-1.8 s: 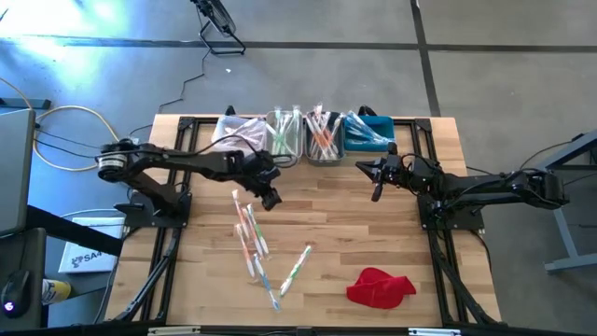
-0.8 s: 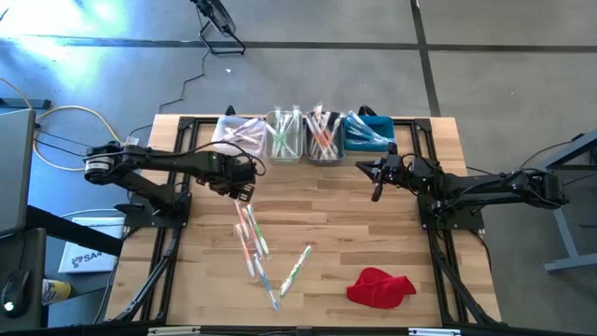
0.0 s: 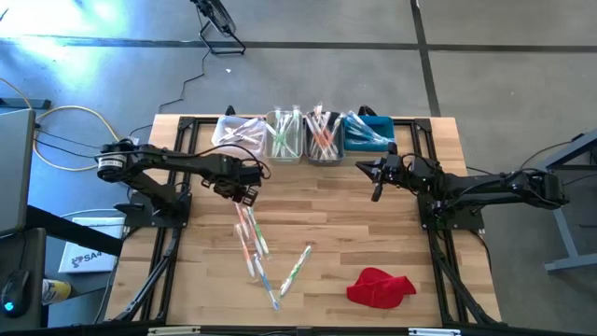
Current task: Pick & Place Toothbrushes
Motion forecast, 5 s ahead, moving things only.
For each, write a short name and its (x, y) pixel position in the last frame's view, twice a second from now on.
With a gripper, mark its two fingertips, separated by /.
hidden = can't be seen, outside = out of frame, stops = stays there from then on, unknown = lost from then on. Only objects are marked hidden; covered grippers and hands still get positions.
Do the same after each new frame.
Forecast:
robot's left gripper: (229, 193)/(236, 196) (225, 199)/(231, 202) (237, 199)/(243, 202) (243, 190)/(248, 194) (242, 187)/(249, 189) (244, 189)/(251, 192) (250, 193)/(256, 195) (250, 192)/(256, 195) (249, 195)/(255, 198) (250, 195)/(256, 197) (251, 190)/(257, 194)

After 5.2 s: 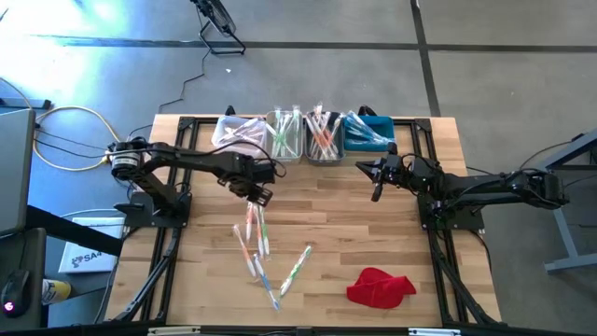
orange wrapped toothbrush: (249, 218) (250, 219) (251, 220) (251, 221) (241, 218) (250, 206) (260, 193) (279, 176) (297, 161) (311, 155) (317, 153)
orange wrapped toothbrush: (245, 251) (245, 251) (245, 251) (245, 251) (230, 252) stops
robot's left gripper: (246, 193)/(252, 196) (247, 198)/(254, 201) (248, 199)/(255, 201) (249, 199)/(254, 202) (252, 198)/(253, 198) (256, 197)/(256, 198) (272, 174)/(273, 175) (283, 156)/(283, 157) (308, 144)/(309, 145) (320, 137)/(320, 138) (326, 143)/(326, 144)
robot's right gripper: (356, 164)/(356, 164) (356, 164)/(356, 164) (356, 164)/(356, 164) (356, 164)/(356, 164) (356, 164)/(356, 164) (356, 164)/(356, 164) (357, 159)/(357, 159) (359, 155)/(359, 155) (359, 154)/(359, 154) stops

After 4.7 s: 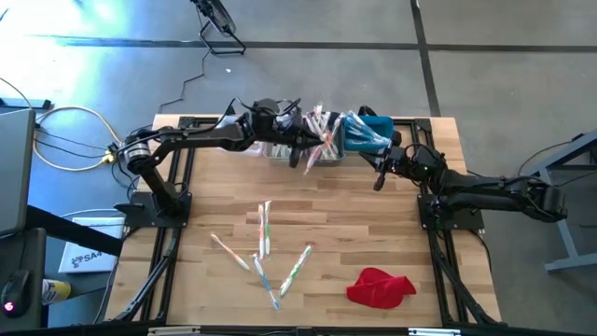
orange wrapped toothbrush: (316, 153) (318, 154) (319, 154) (319, 153) (319, 153) (319, 153) (319, 154) (321, 150) (327, 141) stops
robot's left gripper: (324, 139)/(324, 140) (327, 144)/(327, 145) (327, 143)/(327, 144) (327, 144)/(327, 145) (327, 144)/(327, 145) (327, 144)/(327, 145) (326, 143)/(326, 146) (311, 127)/(312, 135) (295, 140)/(295, 146) (282, 149)/(282, 150) (270, 153)/(270, 154)
robot's right gripper: (359, 152)/(359, 152) (358, 156)/(360, 149) (343, 158)/(345, 151) (321, 158)/(322, 151) (317, 160)/(318, 154) (318, 157)/(318, 156) (318, 157)/(318, 157) (319, 154)/(319, 154) (327, 140)/(327, 140) (336, 131)/(336, 131) (338, 122)/(338, 122)

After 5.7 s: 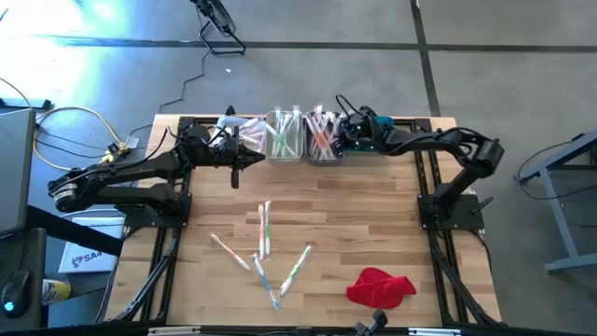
robot's left gripper: (266, 156)/(266, 156) (266, 156)/(266, 157) (265, 157)/(265, 158) (263, 163)/(263, 164) (262, 190)/(262, 190) (254, 213)/(254, 214) (247, 236)/(247, 237) (246, 244)/(246, 244) (237, 256)/(237, 257) (236, 247)/(232, 257) (232, 247)/(229, 256)
robot's right gripper: (335, 136)/(335, 136) (333, 138)/(335, 137) (332, 132)/(338, 128) (348, 135)/(350, 131) (348, 141)/(349, 138) (333, 151)/(334, 148) (326, 164)/(326, 162) (321, 173)/(321, 171) stops

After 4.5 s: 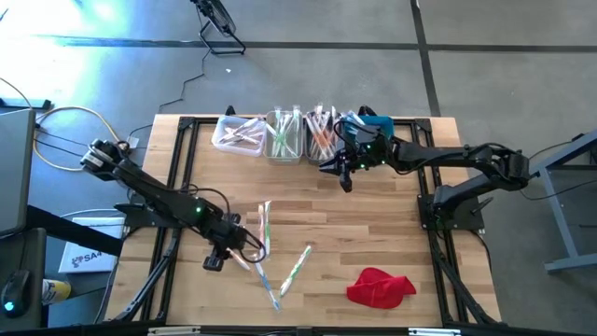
orange wrapped toothbrush: (230, 252) (230, 252) (227, 253) (223, 255) (227, 248) (232, 232) (234, 217) (235, 206) (240, 196) (250, 186) (268, 169)
robot's left gripper: (236, 247)/(232, 257) (232, 247)/(229, 256) (230, 247)/(227, 255) (218, 254)/(217, 254) (225, 248)/(225, 249) (229, 232)/(229, 233) (231, 218)/(231, 218) (234, 203)/(234, 203) (242, 195)/(242, 195) (252, 184)/(252, 184) (270, 163)/(270, 163)
robot's right gripper: (320, 169)/(320, 167) (320, 170)/(321, 167) (321, 170)/(321, 167) (322, 171)/(322, 169) (322, 173)/(323, 170) (327, 180)/(327, 177) (327, 180)/(327, 177) (327, 180)/(327, 177) (325, 178)/(325, 175) (319, 170)/(318, 167) (312, 166)/(311, 162)

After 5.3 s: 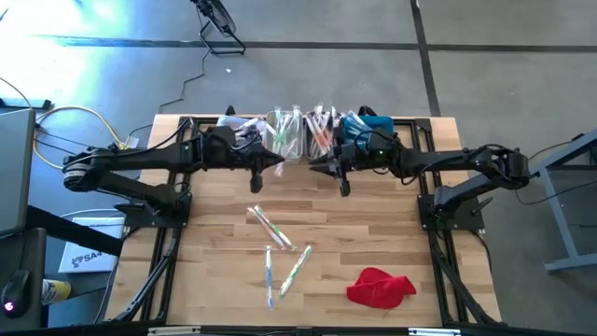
orange wrapped toothbrush: (283, 159) (298, 159) (300, 159) (302, 159) (303, 159) (303, 159) (303, 159) (303, 159) (306, 153) (311, 142) (318, 132)
robot's left gripper: (283, 158)/(283, 158) (294, 161)/(294, 161) (300, 163)/(300, 163) (300, 163)/(300, 163) (300, 162)/(300, 162) (300, 163)/(300, 163) (300, 160)/(300, 162) (299, 156)/(300, 166) (297, 156)/(297, 166) (288, 147)/(289, 157) (278, 143)/(279, 152)
robot's right gripper: (311, 168)/(311, 165) (310, 158)/(311, 149) (303, 166)/(303, 153) (303, 163)/(303, 154) (303, 160)/(303, 158) (303, 160)/(303, 158) (303, 160)/(303, 158) (303, 160)/(303, 159) (303, 158)/(303, 157) (311, 139)/(312, 138) (328, 121)/(329, 120)

